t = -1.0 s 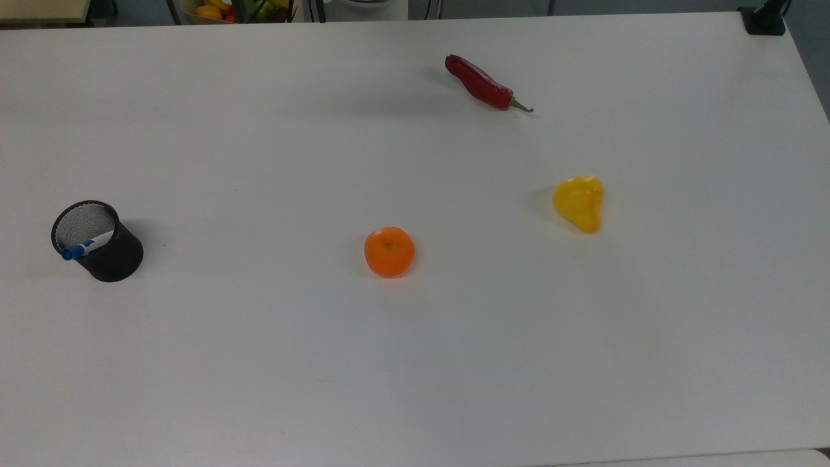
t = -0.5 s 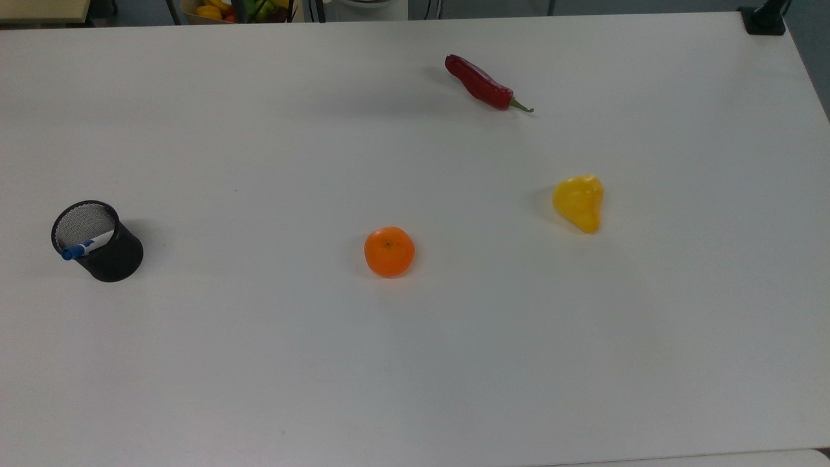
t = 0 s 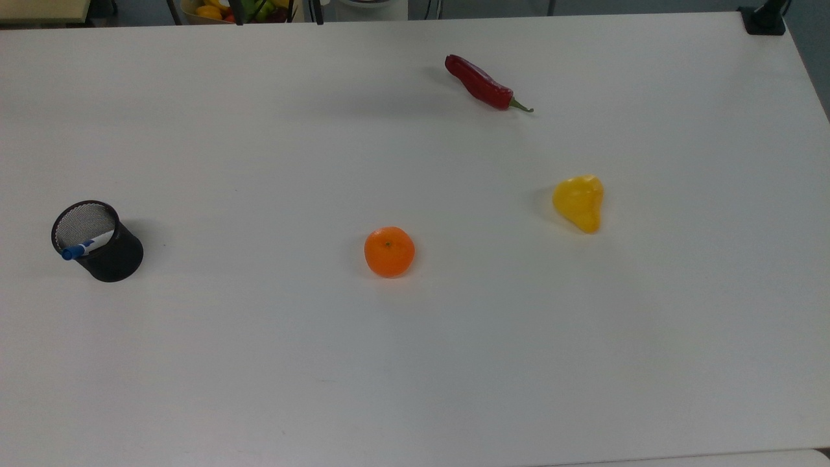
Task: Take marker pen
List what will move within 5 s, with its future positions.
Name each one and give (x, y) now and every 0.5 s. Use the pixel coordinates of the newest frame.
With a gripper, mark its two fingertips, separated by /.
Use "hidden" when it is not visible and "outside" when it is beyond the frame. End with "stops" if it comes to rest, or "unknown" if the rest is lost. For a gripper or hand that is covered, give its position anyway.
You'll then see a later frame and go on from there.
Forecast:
gripper: (244, 23)/(317, 23) (210, 34)/(284, 38) (118, 38)/(195, 51) (24, 74)/(95, 99) (11, 134)/(68, 158) (21, 183)/(70, 205) (37, 213)/(77, 231) (46, 228)/(84, 246) (48, 245)/(87, 262) (62, 262)/(87, 272) (57, 264)/(68, 269)

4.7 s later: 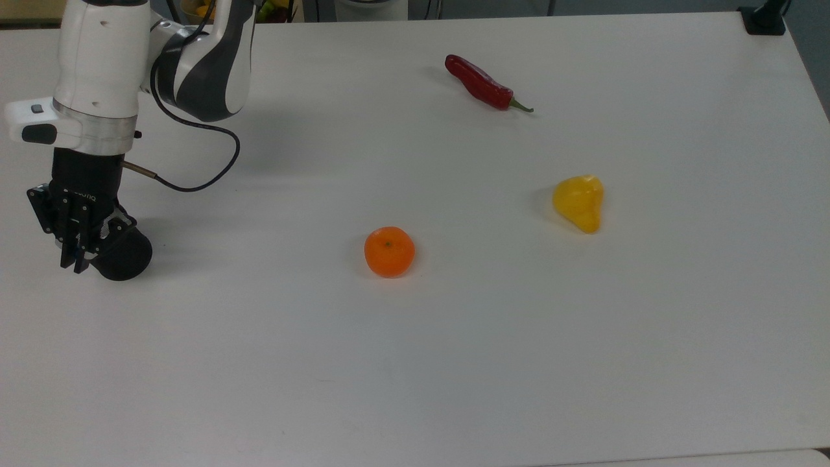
blue and white marker pen: (101, 239) (69, 231) (14, 168) (91, 105) (231, 58) (340, 71) (370, 100) (376, 125) (385, 136) stops
gripper: (68, 266)/(78, 270) (31, 254)/(43, 259) outside (45, 118)/(59, 123) (219, 82)/(231, 84) (354, 108)/(364, 107) (372, 144)/(382, 144) (378, 164)/(388, 164) (367, 164)/(399, 163) (333, 148)/(391, 149) (259, 54)/(326, 61)

